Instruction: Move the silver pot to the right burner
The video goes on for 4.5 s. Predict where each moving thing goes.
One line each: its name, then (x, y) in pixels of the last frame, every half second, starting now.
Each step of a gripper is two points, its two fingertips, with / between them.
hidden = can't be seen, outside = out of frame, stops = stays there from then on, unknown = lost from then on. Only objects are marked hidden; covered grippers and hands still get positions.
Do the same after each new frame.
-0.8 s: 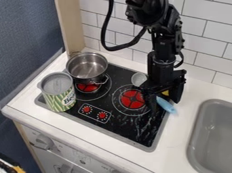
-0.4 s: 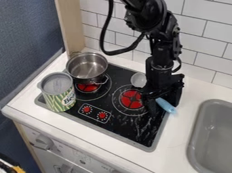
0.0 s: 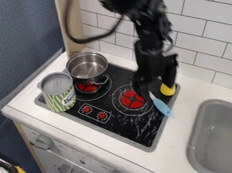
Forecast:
silver pot: (87, 69) (87, 69) (87, 69) (87, 68) (88, 67) (89, 65) (92, 61) (114, 75) (126, 98) (135, 116)
black robot gripper: (145, 98)/(169, 87) (116, 87)/(129, 70) (91, 81)/(97, 62) (80, 82)/(86, 68) (82, 83)/(86, 73) (83, 83)/(86, 77) (81, 78)/(84, 73) (94, 98)/(98, 93) (106, 121)/(111, 115) (117, 140)/(122, 132)

